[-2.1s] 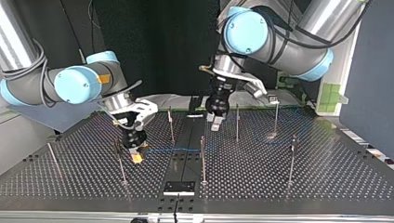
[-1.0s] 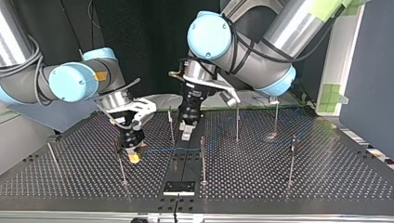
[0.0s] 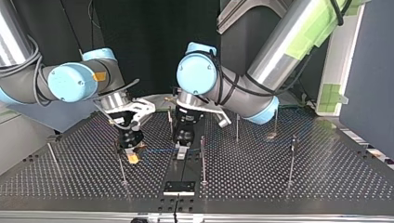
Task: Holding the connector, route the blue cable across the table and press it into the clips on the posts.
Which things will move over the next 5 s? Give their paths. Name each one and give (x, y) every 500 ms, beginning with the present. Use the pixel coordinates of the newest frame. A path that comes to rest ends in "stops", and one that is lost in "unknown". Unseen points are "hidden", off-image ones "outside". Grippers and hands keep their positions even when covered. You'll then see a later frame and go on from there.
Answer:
robot's left gripper: (180, 153) (179, 159) (177, 163) (181, 154) (183, 138) (187, 128) (190, 117) (192, 103) (191, 93) (185, 100) (183, 109)
robot's right gripper: (138, 153) (138, 153) (139, 153) (141, 151) (145, 141) (148, 127) (147, 116) (148, 106) (148, 100) (144, 103) (141, 105)

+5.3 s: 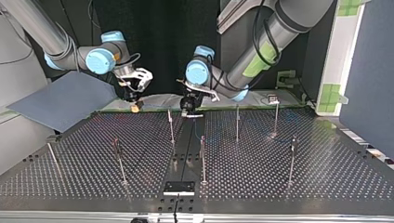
robot's left gripper: (184, 115) (185, 123) (183, 130) (181, 122) (182, 114) (177, 105) (162, 98) (158, 98) (150, 108) (149, 112) (153, 119)
robot's right gripper: (138, 106) (133, 110) (130, 117) (125, 118) (123, 117) (124, 116) (123, 116) (122, 119) (122, 119) (126, 119) (129, 118)

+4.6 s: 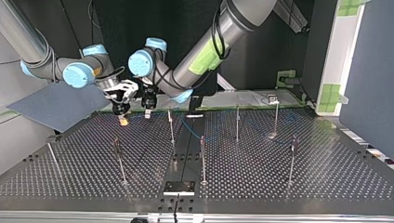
robot's left gripper: (148, 114) (154, 122) (154, 121) (154, 120) (155, 119) (152, 120) (144, 126) (138, 133) (138, 145) (140, 152) (141, 153)
robot's right gripper: (127, 119) (130, 118) (130, 118) (130, 118) (130, 120) (118, 131) (110, 134) (99, 138) (92, 142) (91, 141) (95, 141)

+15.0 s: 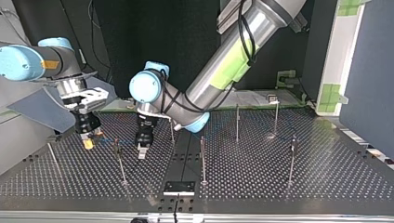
robot's left gripper: (141, 153) (141, 153) (141, 153) (143, 157) (144, 159) (145, 162) stops

